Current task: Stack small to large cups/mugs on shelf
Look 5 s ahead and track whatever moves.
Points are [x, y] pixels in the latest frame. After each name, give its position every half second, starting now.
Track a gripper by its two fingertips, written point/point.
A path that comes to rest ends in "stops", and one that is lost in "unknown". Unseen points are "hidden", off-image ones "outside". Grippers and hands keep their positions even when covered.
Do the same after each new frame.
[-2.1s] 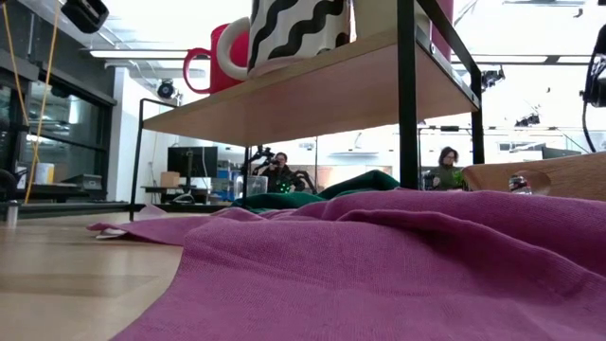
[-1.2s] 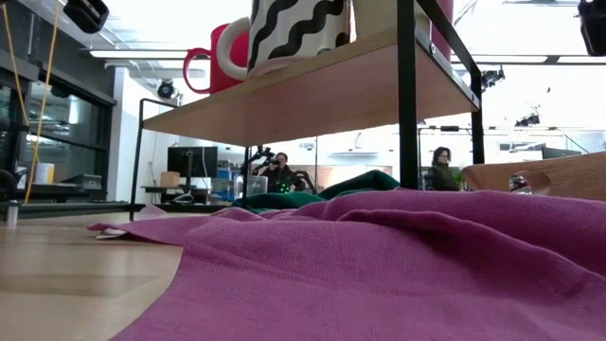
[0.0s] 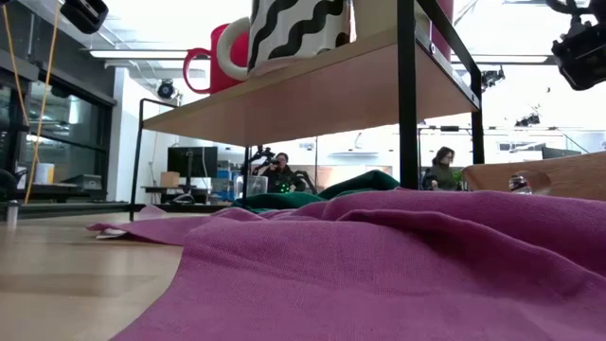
wooden handle-shaped piece with screws: [559, 194] [559, 194] [564, 171] [575, 137] [569, 88] [557, 81] [545, 85] [536, 88] hidden hidden hidden

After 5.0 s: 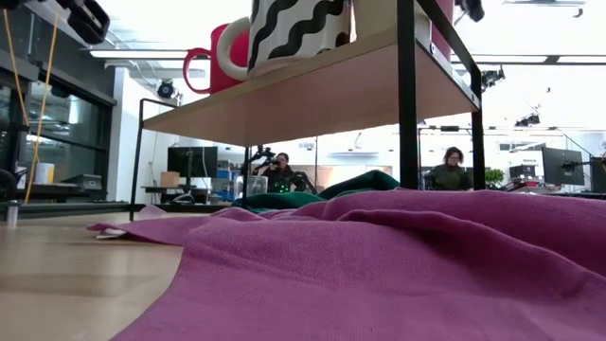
wooden handle-shaped piece with screws: hidden hidden hidden hidden hidden hidden hidden [274, 37] [263, 53] [255, 64] [254, 69]
left gripper: outside outside outside outside [137, 7]/[131, 1] [139, 11]/[134, 3] [141, 16]/[136, 6] [143, 20]/[138, 9] stops

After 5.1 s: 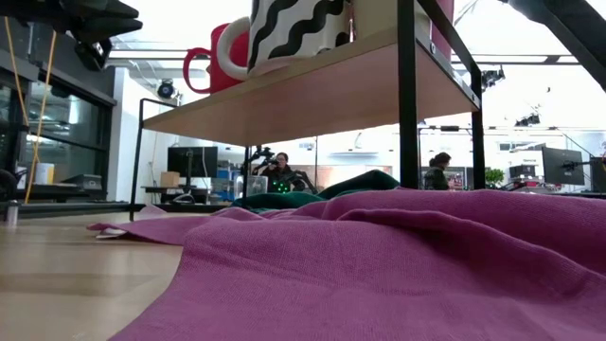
wooden handle-shaped piece with screws: [254, 70] [252, 72] [251, 72] [250, 74] [249, 79] stops
left gripper: [142, 25]/[138, 13] [142, 25]/[138, 13] [142, 25]/[138, 13] [142, 25]/[138, 13] [142, 25]/[138, 13] [147, 35]/[143, 24] [161, 57]/[159, 47] [179, 73]/[179, 65] [198, 69]/[199, 63] [190, 59]/[192, 53] [199, 73]/[201, 65]

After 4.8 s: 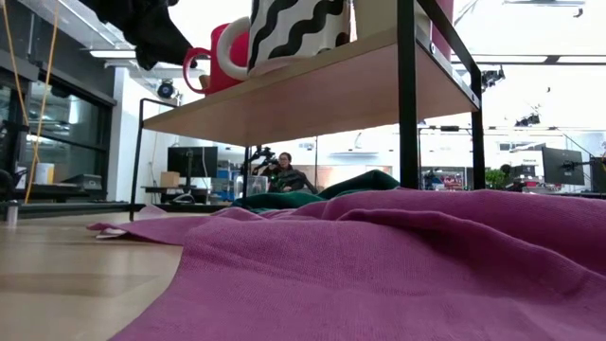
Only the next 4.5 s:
left gripper: [195, 66]/[196, 60] [205, 83]/[209, 74] [203, 92]/[210, 81] [202, 91]/[209, 81] [201, 87]/[208, 80] [202, 75]/[206, 70] [200, 71]/[205, 67] [203, 91]/[210, 85] [205, 97]/[214, 91] [206, 98]/[216, 91]

